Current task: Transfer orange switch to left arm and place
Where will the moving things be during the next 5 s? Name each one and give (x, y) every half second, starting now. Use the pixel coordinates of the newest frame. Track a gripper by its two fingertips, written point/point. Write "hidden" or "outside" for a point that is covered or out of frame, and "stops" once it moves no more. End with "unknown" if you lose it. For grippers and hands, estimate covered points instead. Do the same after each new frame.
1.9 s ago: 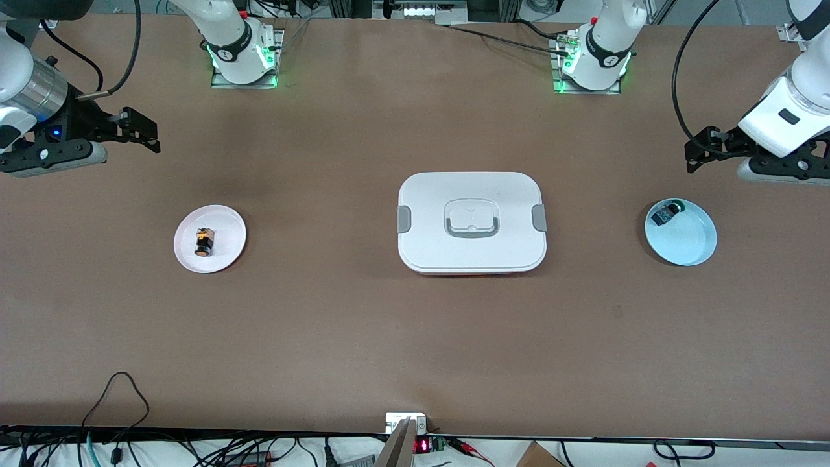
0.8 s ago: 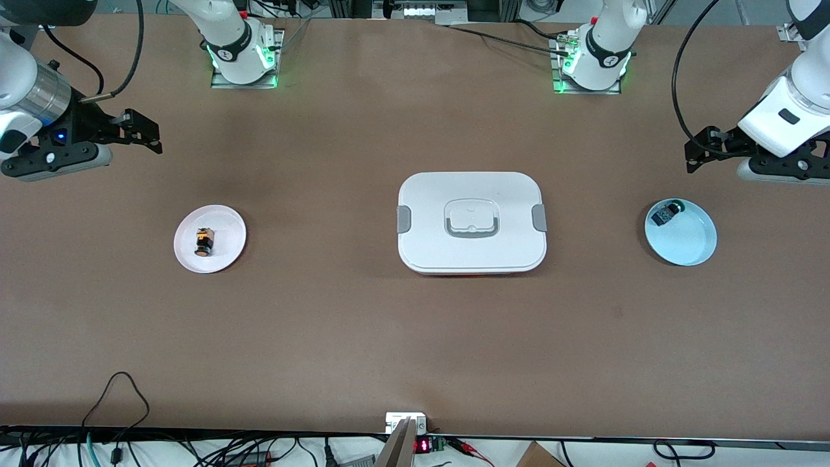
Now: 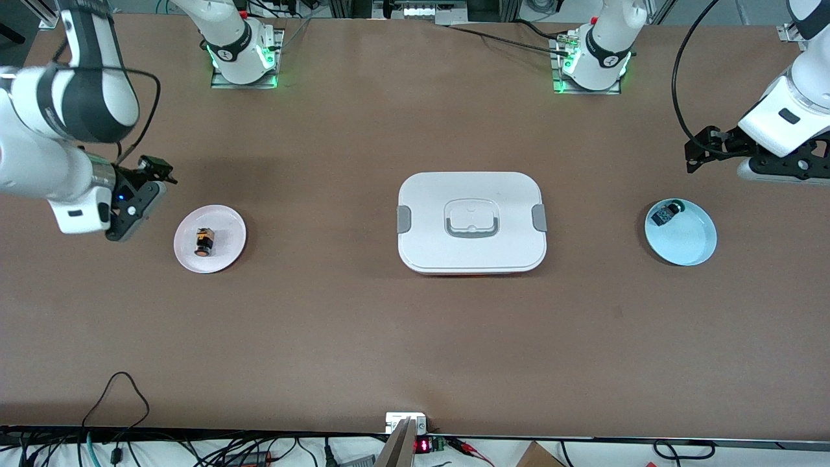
orange and black switch: (204, 241) (204, 241) (204, 241) (204, 241) (204, 241) (204, 241) (204, 241) (207, 239) (210, 235) (217, 232) (255, 228)
robot's right gripper: (144, 213)/(171, 181) (173, 246)/(187, 212) (192, 258)/(202, 226) (194, 256)/(203, 224) (196, 254)/(205, 223) (196, 255)/(205, 225) (196, 254)/(208, 225) (196, 254)/(210, 225) (199, 250)/(210, 227) (206, 246)/(217, 222) (247, 240)/(255, 214)

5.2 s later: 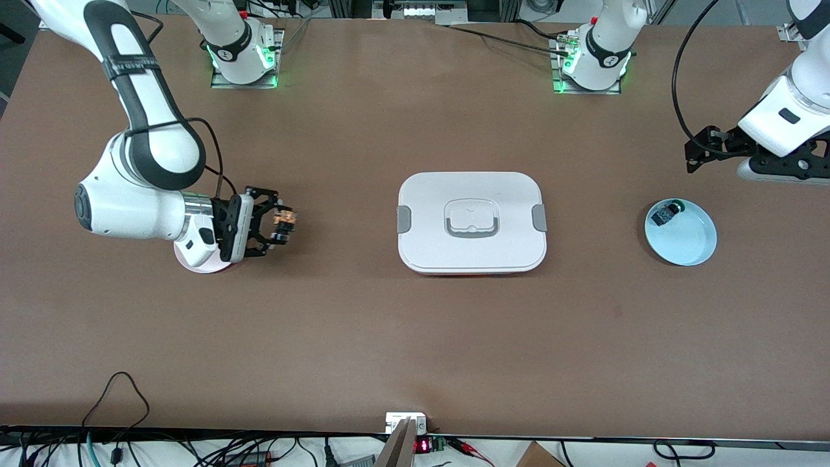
orange and black switch: (283, 226) (345, 215) (400, 203) (432, 200) (449, 194) (469, 185) (472, 188) (476, 192) (479, 194) (485, 196) (541, 193)
robot's left gripper: (691, 169)/(745, 172) (688, 167)/(742, 171) (631, 146)/(662, 154) (623, 167)/(620, 172) (561, 207)/(549, 208) (512, 202)/(502, 204) (486, 183)/(479, 190) (476, 181)/(473, 184) (476, 182)/(473, 184) (483, 188)/(480, 190) (531, 183)/(531, 188)
robot's right gripper: (283, 240)/(290, 210) (350, 232)/(354, 196) (423, 217)/(432, 179) (435, 221)/(442, 183) (450, 217)/(456, 180) (474, 207)/(481, 169) (480, 209)/(487, 172) (480, 210)/(488, 172) (480, 210)/(488, 172) (465, 225)/(476, 176) (385, 249)/(386, 198)

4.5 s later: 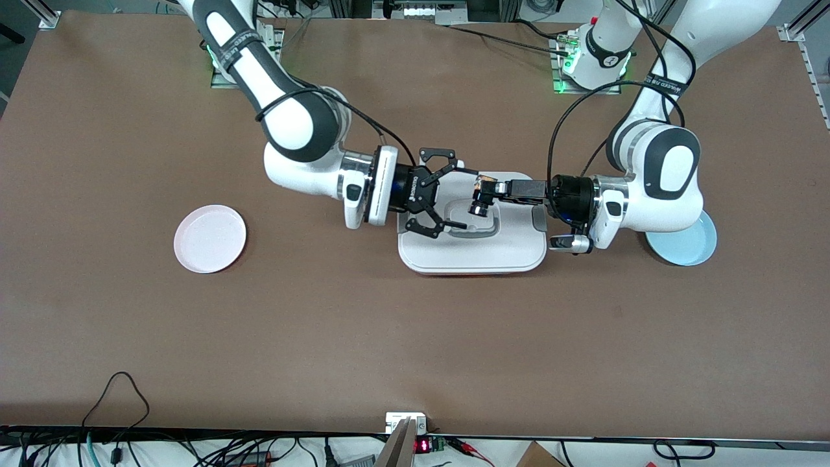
orange and black switch: (482, 196) (539, 193) (596, 191) (643, 204) (689, 220) (691, 233) (686, 238) stops
robot's left gripper: (482, 187)/(480, 189) (529, 183)/(528, 188) (595, 180)/(601, 186) (660, 185)/(669, 195) (701, 207)/(708, 219) (698, 226)/(702, 238) (693, 231)/(696, 243) (688, 235)/(692, 247) (696, 223)/(704, 255) (735, 190)/(747, 227) (730, 169)/(761, 200)
robot's right gripper: (466, 224)/(477, 176) (389, 249)/(391, 198) (293, 239)/(288, 192) (212, 208)/(218, 162) (144, 156)/(177, 119) (118, 157)/(166, 140) (112, 166)/(162, 151) (102, 167)/(155, 152) (108, 181)/(160, 166) (102, 188)/(155, 173) (98, 191)/(151, 177)

